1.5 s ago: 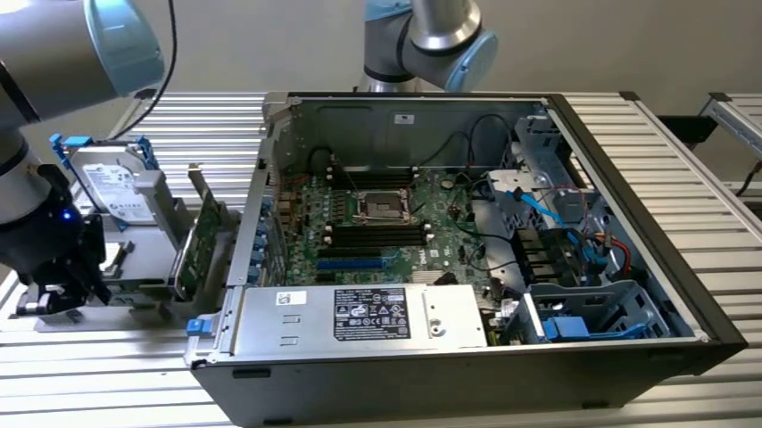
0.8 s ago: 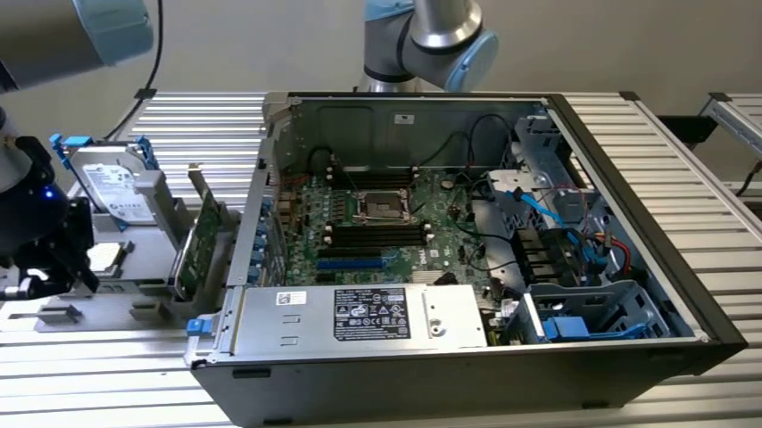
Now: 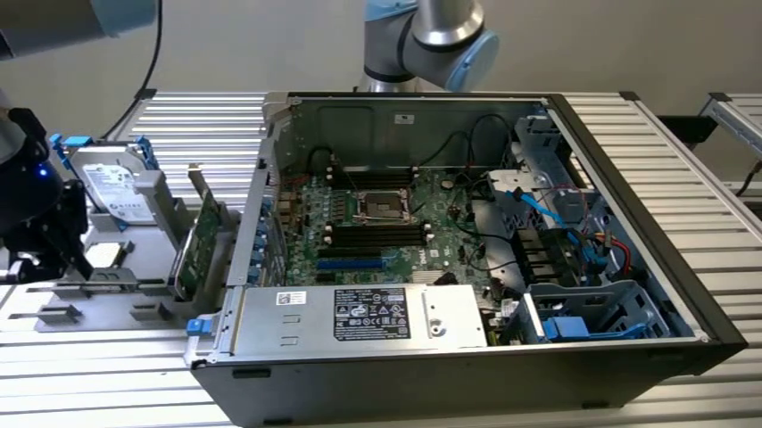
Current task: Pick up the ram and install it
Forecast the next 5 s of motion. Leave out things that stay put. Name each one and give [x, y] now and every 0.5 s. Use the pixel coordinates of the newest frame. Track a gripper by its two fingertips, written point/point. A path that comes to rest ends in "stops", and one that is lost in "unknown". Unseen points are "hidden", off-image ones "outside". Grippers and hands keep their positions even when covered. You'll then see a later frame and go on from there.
green RAM stick: [76, 277] [81, 269] [86, 261] [91, 254] [99, 248] [107, 244] [112, 238] [116, 230] [119, 222] [121, 214] [124, 206]
gripper: [83, 276]/[81, 279] [83, 268]/[82, 271] [86, 258]/[85, 261] [98, 253]/[97, 256] [109, 249]/[108, 252] [116, 245]/[115, 248] [123, 239]/[121, 242] [128, 232]/[127, 235] [130, 221]/[129, 224] [133, 212]/[132, 214] [137, 206]/[136, 208]

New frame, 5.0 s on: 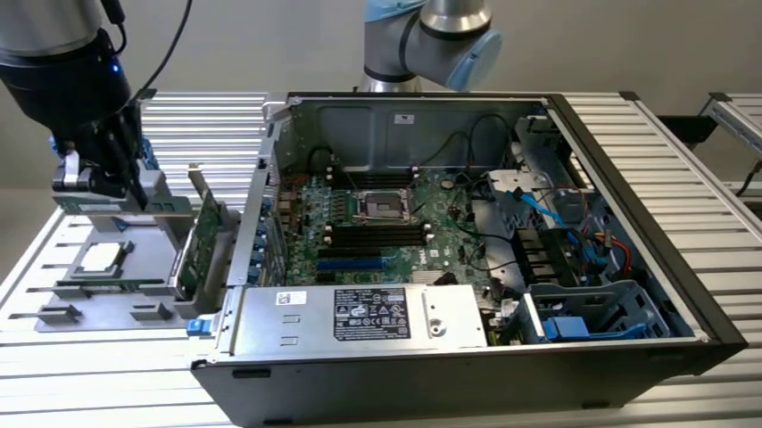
green RAM stick: [124, 206] [129, 201] [134, 196] [139, 190] [145, 184] [150, 178] [156, 172] [176, 171] [198, 170] [219, 169] [241, 168]
gripper: [137, 206]/[136, 208] [142, 201]/[141, 204] [148, 196]/[147, 198] [152, 187]/[151, 190] [154, 177]/[153, 180] [159, 173]/[158, 175] [170, 172]/[169, 174] [190, 171]/[189, 174] [212, 170]/[211, 173] [234, 169]/[233, 172] [255, 168]/[255, 170]

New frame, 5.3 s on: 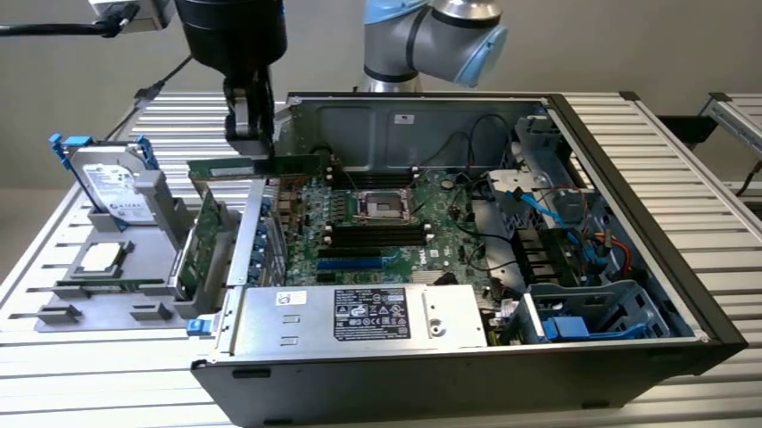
green RAM stick: [255, 168] [276, 167] [298, 166] [320, 165] [338, 164] [355, 162] [365, 160] [372, 159] [378, 161] [382, 163] [383, 166]
gripper: [268, 168]/[268, 170] [290, 167]/[290, 169] [311, 166]/[311, 169] [333, 166]/[333, 168] [353, 165]/[354, 167] [367, 163]/[368, 165] [375, 158]/[375, 160] [382, 158]/[382, 160] [388, 160]/[388, 162] stops

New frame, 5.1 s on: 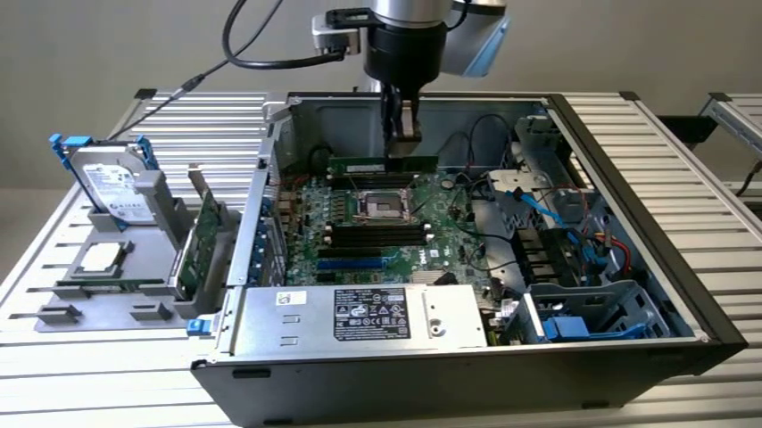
green RAM stick: [383, 166] [384, 169] [384, 170] [384, 171] [384, 172] [383, 173] [383, 178] [382, 183] [381, 191] [379, 197] [378, 203]
gripper: [391, 165]/[392, 167] [392, 167]/[393, 169] [392, 169]/[393, 171] [392, 169]/[393, 171] [392, 169]/[393, 171] [391, 173]/[392, 175] [389, 178]/[389, 180] [388, 184]/[388, 186] [387, 190]/[388, 192] [385, 197]/[386, 199] [385, 203]/[385, 205]

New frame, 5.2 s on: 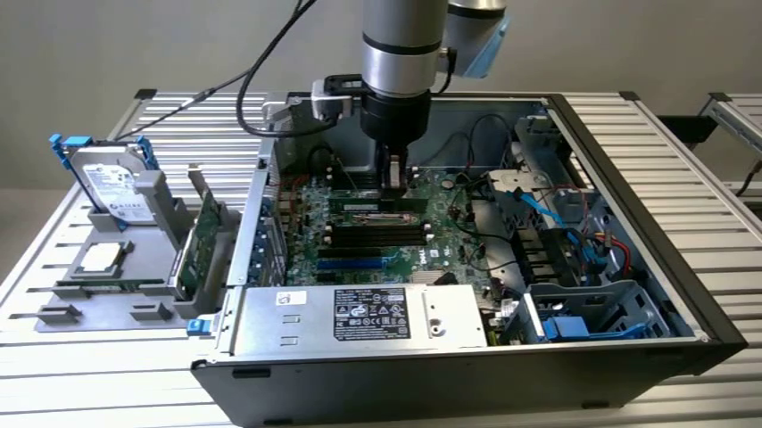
green RAM stick: [377, 206] [377, 211] [378, 215] [378, 217] [378, 219] [378, 221] stops
gripper: [385, 206]/[385, 208] [384, 210]/[385, 212] [386, 214]/[386, 216] [386, 217]/[386, 219] [386, 218]/[386, 220] [386, 220]/[386, 222] stops

